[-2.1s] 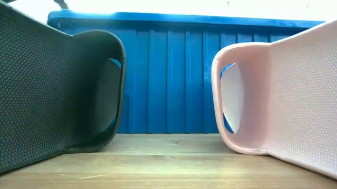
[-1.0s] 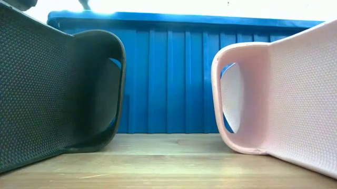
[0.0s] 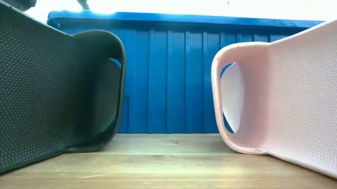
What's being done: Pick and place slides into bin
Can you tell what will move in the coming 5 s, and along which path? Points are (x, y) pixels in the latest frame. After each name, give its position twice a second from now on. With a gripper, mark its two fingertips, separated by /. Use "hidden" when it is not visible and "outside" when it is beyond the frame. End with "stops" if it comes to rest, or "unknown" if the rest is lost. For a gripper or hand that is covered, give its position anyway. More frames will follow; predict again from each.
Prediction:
black slide sandal: hidden (303, 7) (308, 2) hidden hidden (242, 2) (256, 9) hidden hidden hidden hidden

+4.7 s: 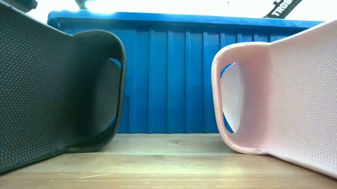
right gripper: outside outside outside outside outside outside outside (226, 45)/(245, 45) (252, 18)/(261, 18) outside outside

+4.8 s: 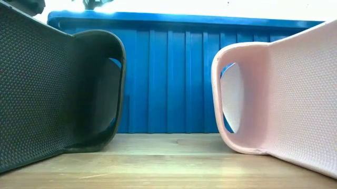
black slide sandal: hidden hidden hidden hidden hidden hidden (246, 1) (251, 9) hidden hidden hidden

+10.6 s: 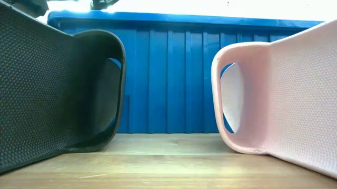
pink slide sandal: hidden hidden hidden hidden hidden hidden (294, 22) (252, 1) hidden (227, 12) hidden

